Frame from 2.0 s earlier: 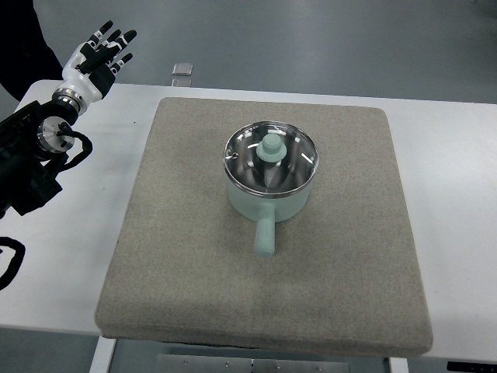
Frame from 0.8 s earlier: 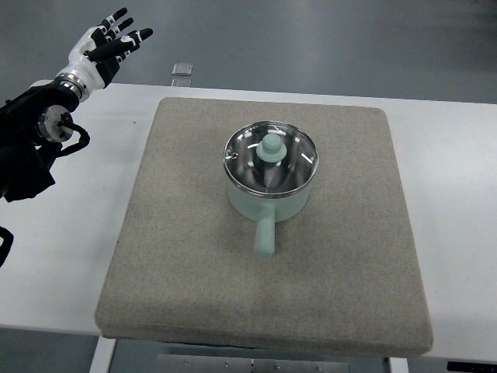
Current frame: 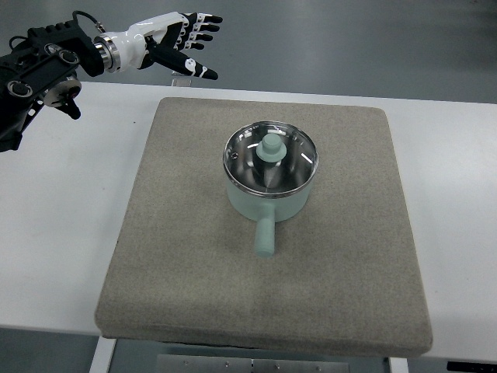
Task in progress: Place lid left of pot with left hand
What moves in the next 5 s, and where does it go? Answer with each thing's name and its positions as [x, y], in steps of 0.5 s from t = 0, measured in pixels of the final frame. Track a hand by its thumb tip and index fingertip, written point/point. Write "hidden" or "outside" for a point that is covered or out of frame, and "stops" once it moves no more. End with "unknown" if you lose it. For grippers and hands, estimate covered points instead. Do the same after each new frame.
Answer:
black and white robot hand: [217, 77]/[222, 19] [230, 120]/[274, 64] [231, 150]/[300, 114] [228, 156]/[296, 131] [226, 162]/[294, 144] [229, 158]/[297, 141] [234, 155]/[290, 142] [238, 156]/[293, 144] [242, 157]/[296, 145] [246, 158]/[298, 147] [250, 155]/[296, 145]

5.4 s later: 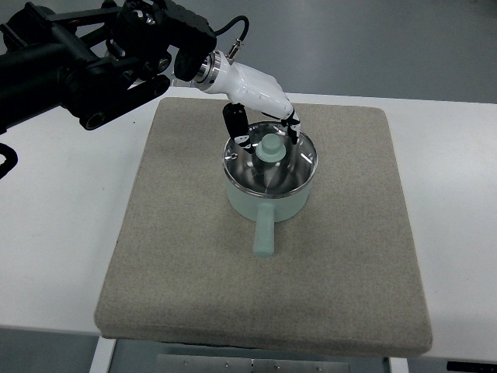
glass lid with mint green knob: [271, 158] [271, 158] [273, 158] [273, 153] [259, 137] [207, 111] [165, 123] [181, 139] [181, 145] [180, 150] [180, 155]
black and white robot hand: [253, 152]/[295, 144] [259, 152]/[290, 148] [265, 150]/[285, 147] [265, 145]/[286, 142] [252, 129]/[272, 125] [199, 104]/[218, 98] [156, 116]/[174, 109] [174, 133]/[191, 127] [173, 139]/[190, 132] [173, 145]/[189, 137] [172, 150]/[189, 142]

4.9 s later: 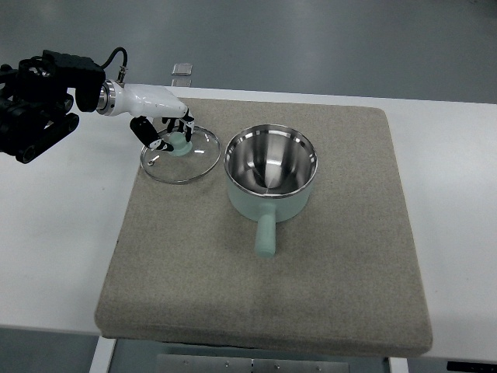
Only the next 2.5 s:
black and white robot hand: [172, 149]/[188, 141] [172, 150]/[203, 131] [181, 122]/[214, 80] [172, 67]/[189, 27] [147, 30]/[132, 0] [141, 43]/[109, 1]

